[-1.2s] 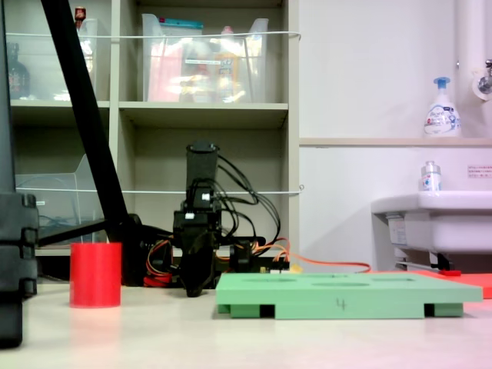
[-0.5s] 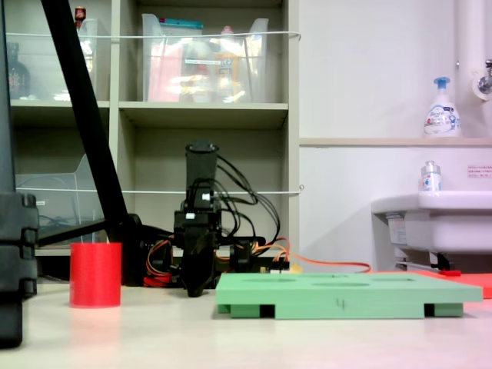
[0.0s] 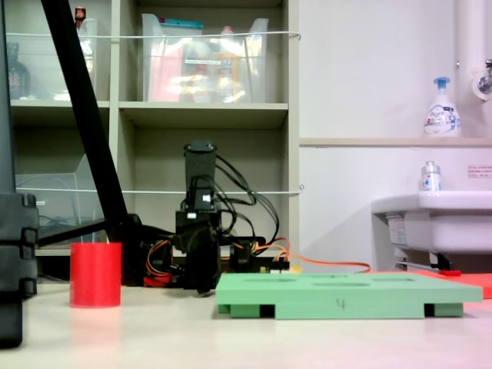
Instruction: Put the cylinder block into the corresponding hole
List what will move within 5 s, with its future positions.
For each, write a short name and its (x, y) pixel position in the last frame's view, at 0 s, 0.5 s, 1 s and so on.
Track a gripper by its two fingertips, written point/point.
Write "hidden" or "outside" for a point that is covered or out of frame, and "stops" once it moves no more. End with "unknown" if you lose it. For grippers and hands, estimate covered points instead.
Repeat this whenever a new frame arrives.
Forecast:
red cylinder block: (95, 274) (95, 274) (95, 274) (95, 274) (93, 274) (91, 270) (147, 198) (256, 186) (322, 228) (340, 258) (344, 274)
black robot gripper: (205, 292)/(201, 292) (155, 256)/(151, 255) (114, 231)/(105, 230) (108, 250)/(70, 252) (101, 263)/(54, 266) (100, 263)/(65, 262) (167, 190)/(114, 193) (288, 179)/(226, 180) (357, 223)/(297, 220) (375, 255)/(315, 251) (376, 264)/(315, 262)

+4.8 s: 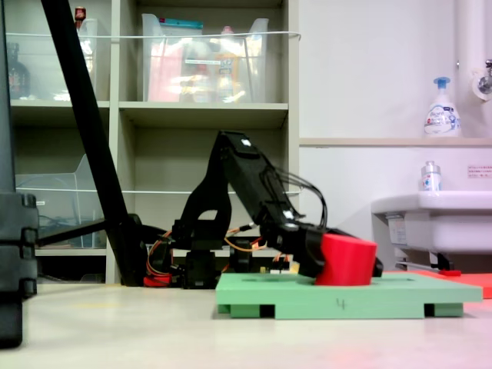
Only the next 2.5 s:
black robot gripper: (380, 270)/(320, 265) (371, 254)/(307, 258) (290, 100)/(285, 102) (176, 220)/(171, 218) (193, 296)/(188, 296) (193, 296)/(188, 296)

